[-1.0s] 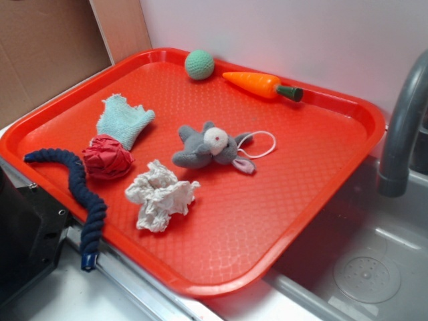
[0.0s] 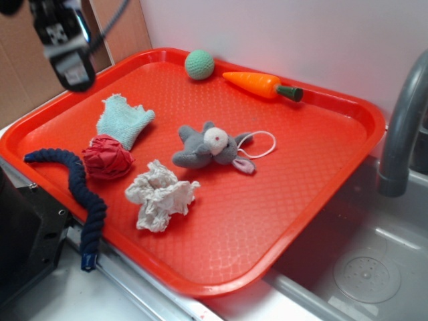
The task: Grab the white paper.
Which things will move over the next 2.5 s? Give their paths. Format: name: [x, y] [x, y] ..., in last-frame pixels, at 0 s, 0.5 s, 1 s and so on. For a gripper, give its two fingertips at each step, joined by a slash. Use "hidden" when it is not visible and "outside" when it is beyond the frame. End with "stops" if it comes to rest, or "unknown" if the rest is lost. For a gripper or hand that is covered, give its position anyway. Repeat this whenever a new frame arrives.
crumpled white paper: [160, 196] [160, 196] [160, 197] [155, 200] [144, 201] [130, 136]
robot's right gripper: [85, 47]/[91, 75] [147, 114]/[140, 147] [168, 171]/[154, 211] [162, 199]/[156, 233] [150, 205]/[150, 221] [131, 122]/[137, 131]

